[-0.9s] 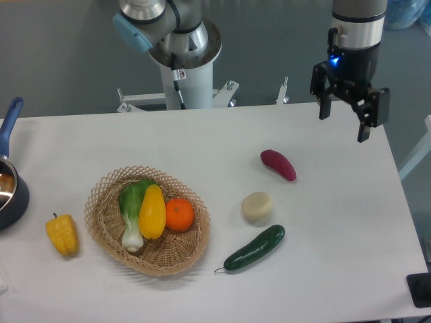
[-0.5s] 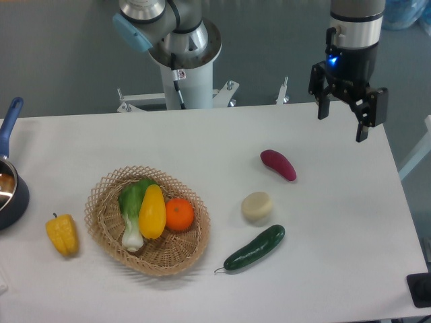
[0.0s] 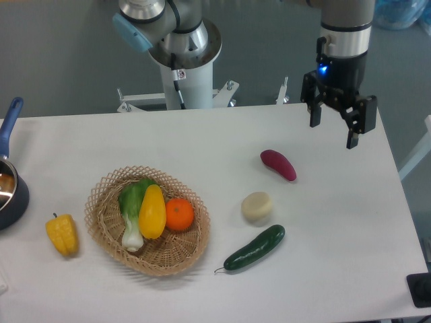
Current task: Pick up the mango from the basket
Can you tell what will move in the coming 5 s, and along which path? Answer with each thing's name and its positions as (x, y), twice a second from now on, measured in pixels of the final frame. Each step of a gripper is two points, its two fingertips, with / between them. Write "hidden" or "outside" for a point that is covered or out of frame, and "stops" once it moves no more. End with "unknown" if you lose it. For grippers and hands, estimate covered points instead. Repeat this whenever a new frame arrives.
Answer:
gripper: (351, 146)/(317, 126) (345, 149)/(305, 133) (298, 176)/(254, 163) (259, 189)/(215, 184) (208, 205)/(167, 196) (187, 218)/(149, 208) (176, 227)/(139, 216) (170, 226)/(134, 215) (167, 224)/(132, 213) (164, 223)/(135, 214) (156, 223)/(142, 218)

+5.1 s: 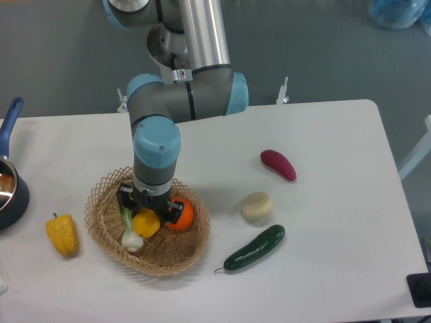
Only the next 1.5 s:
yellow mango: (148, 216) (172, 228) (228, 234) (248, 227)
gripper: (156, 223)/(142, 219) (173, 235)/(158, 230) (247, 244)/(229, 238) (258, 236)/(241, 229)

